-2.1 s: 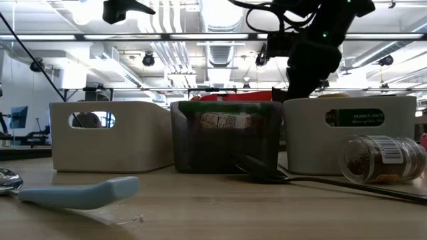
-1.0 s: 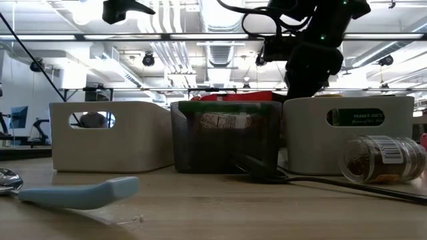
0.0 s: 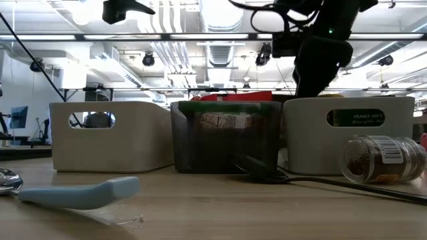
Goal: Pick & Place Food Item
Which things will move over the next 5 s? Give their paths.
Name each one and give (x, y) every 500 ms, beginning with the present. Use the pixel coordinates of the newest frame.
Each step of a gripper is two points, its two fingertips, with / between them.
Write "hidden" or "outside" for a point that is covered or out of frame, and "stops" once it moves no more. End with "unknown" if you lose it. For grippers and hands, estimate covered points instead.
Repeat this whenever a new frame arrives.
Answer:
robot's left gripper: (154, 14)/outside (153, 15)/outside (152, 16)/outside (150, 19)/outside stops
robot's right gripper: (295, 114)/(294, 114) (301, 86)/(301, 90) (340, 71)/(342, 78) (366, 78)/(369, 84) (365, 80)/(370, 85) (369, 78)/(375, 85) (382, 69)/(386, 86) outside outside outside outside

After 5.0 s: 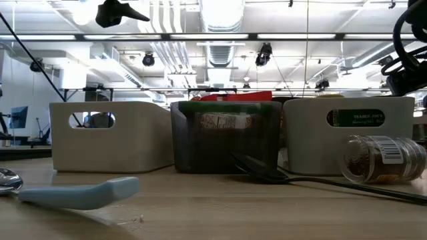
red-labelled food can: hidden hidden hidden (371, 27) (291, 5) hidden hidden hidden hidden hidden hidden
robot's left gripper: (148, 21)/outside (148, 21)/outside (165, 18)/outside (188, 17)/outside outside outside outside outside outside outside outside
robot's right gripper: outside outside outside/(419, 92) (361, 23)/(362, 50) outside/(277, 3) outside outside outside outside outside outside

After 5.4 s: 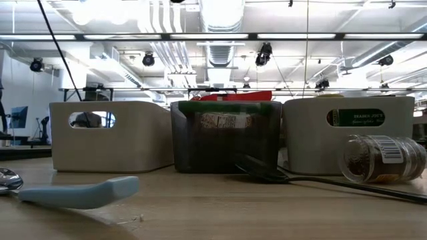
red-labelled food can: hidden hidden hidden hidden hidden hidden (337, 81) (332, 98) (330, 108) hidden hidden
robot's left gripper: outside outside outside outside outside (158, 8)/outside (158, 15)/outside stops
robot's right gripper: outside outside outside outside outside/(266, 7) (321, 41)/(321, 56) (333, 78)/(334, 86) (336, 101)/(338, 106) (332, 113)/(335, 117) (332, 121)/(335, 124) (331, 121)/(335, 126)

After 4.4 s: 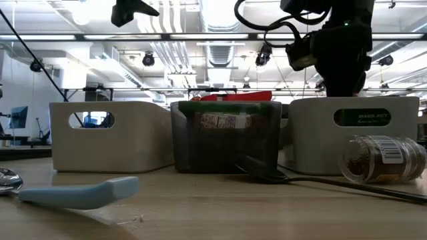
robot's left gripper: (158, 15)/outside (158, 15)/outside (156, 17)/outside (154, 19)/(158, 1) (154, 19)/(158, 1) (149, 24)/(153, 6) stops
robot's right gripper: (333, 120)/(335, 123) (331, 122)/(335, 125) (330, 120)/(334, 126) (322, 111)/(327, 123) (320, 98)/(323, 105) (341, 64)/(341, 66) outside outside outside outside outside

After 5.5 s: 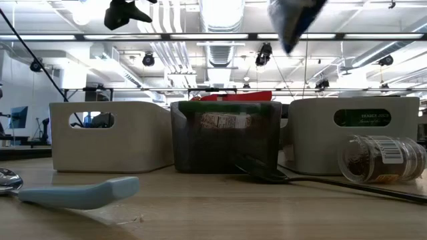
blue and white food packet: (296, 8) (255, 31) (224, 58) (221, 74) (218, 90) (215, 107) (221, 106) (221, 105) (219, 105) stops
robot's left gripper: (150, 22)/(154, 4) (145, 12)/outside (142, 15)/outside (138, 19)/(141, 1) (138, 19)/(140, 1) (138, 19)/(140, 2) (137, 20)/(139, 2) (136, 20)/(139, 3) (135, 22)/(138, 4) (134, 23)/(136, 5) (127, 6)/outside
robot's right gripper: outside outside (226, 26)/(226, 26) (218, 51)/(218, 51) (225, 87)/(225, 87) (229, 91)/(229, 91) (239, 91)/(239, 91) (233, 92)/(233, 92) (232, 93)/(232, 96) (241, 77)/(245, 84) (259, 25)/(268, 41)

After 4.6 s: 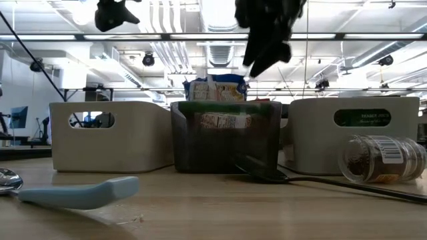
spoon with light blue handle: (59, 190) (59, 190) (59, 190) (59, 190) (59, 190) (59, 190) (58, 190) (57, 193) (56, 195) (74, 192) (97, 187)
robot's left gripper: (137, 22)/(138, 2) (121, 9)/outside (106, 26)/outside (89, 61)/(19, 43) (48, 110)/outside (90, 147)/outside (74, 180)/outside (47, 206)/outside (23, 216)/(19, 217) (45, 152)/(44, 152) (59, 133)/(52, 133)
robot's right gripper: (245, 68)/(251, 78) (262, 19)/(271, 35) (275, 7)/(287, 27) outside outside outside outside stops

